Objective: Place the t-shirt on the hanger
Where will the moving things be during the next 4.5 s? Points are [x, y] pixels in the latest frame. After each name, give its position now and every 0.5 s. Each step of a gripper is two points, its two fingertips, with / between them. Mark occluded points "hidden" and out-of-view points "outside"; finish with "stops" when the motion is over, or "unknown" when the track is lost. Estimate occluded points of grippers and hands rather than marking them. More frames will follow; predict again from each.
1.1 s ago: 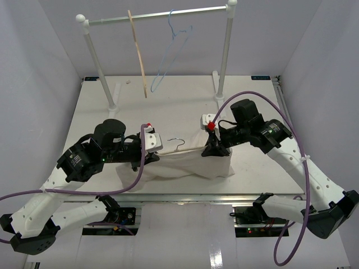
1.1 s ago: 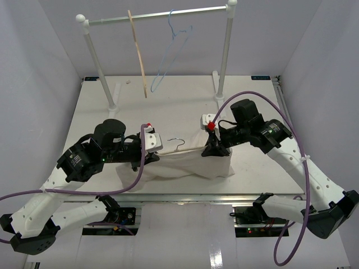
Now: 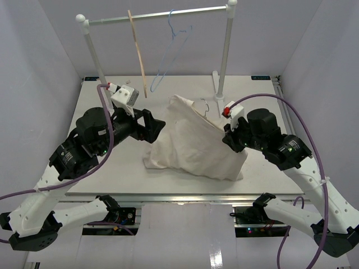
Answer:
white t-shirt: [194, 144] [206, 112] [206, 92] [205, 80] [203, 73] [205, 73] [205, 73] [206, 74] stops
wooden hanger with metal hook: [204, 119] [212, 68] [210, 41] [209, 30] [212, 27] [214, 27] [211, 28] [209, 29] stops
robot's left gripper: [145, 113]/[164, 122] [160, 137]/[176, 143] [163, 146]/[177, 150] [164, 155]/[178, 160] [164, 154]/[178, 160] [164, 155]/[178, 161] [164, 156]/[178, 161] [165, 156]/[178, 162] [161, 155]/[176, 160] [162, 153]/[176, 159]
robot's right gripper: [223, 139]/[224, 138] [226, 95]/[227, 95] [218, 70]/[220, 70] [214, 60]/[215, 60] [215, 53]/[217, 53] [218, 54]/[219, 54] [217, 55]/[218, 55] [211, 54]/[224, 50] [236, 51]/[260, 51] [229, 120]/[249, 119]

